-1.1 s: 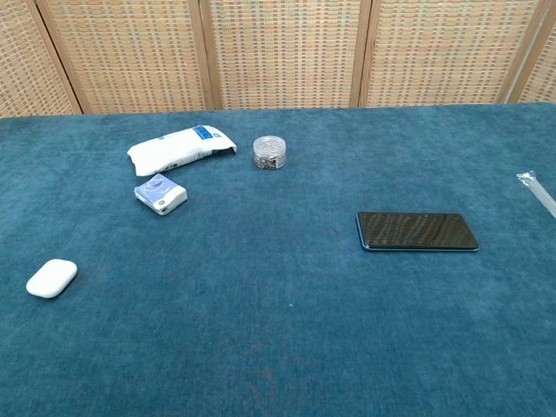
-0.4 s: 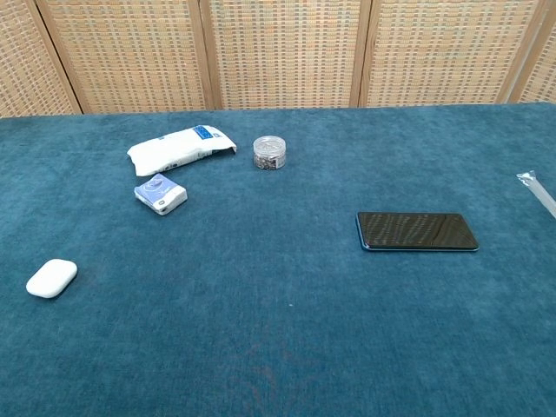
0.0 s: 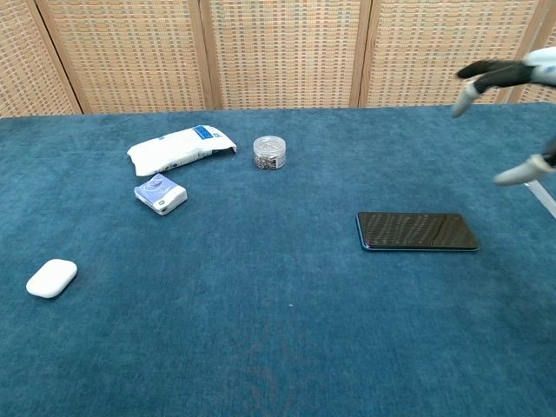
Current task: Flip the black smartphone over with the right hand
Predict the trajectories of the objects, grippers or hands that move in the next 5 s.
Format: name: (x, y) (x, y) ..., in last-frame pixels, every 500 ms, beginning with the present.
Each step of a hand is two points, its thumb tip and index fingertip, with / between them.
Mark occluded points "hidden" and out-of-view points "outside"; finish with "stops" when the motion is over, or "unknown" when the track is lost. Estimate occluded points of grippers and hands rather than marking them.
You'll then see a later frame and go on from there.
black smartphone with turquoise back: (417, 231) (417, 231) (417, 231) (417, 231) (417, 231) (414, 230) (399, 216) (393, 197) (421, 203) (459, 242) (459, 242)
right robot hand: (496, 181)/(454, 116) (410, 219)/(387, 169) (388, 239)/(371, 194) (389, 248)/(372, 203) (392, 254)/(377, 210) (390, 254)/(377, 211) (380, 236)/(367, 192) (387, 209)/(375, 165) (436, 188)/(430, 160) (524, 160)/(532, 164) outside

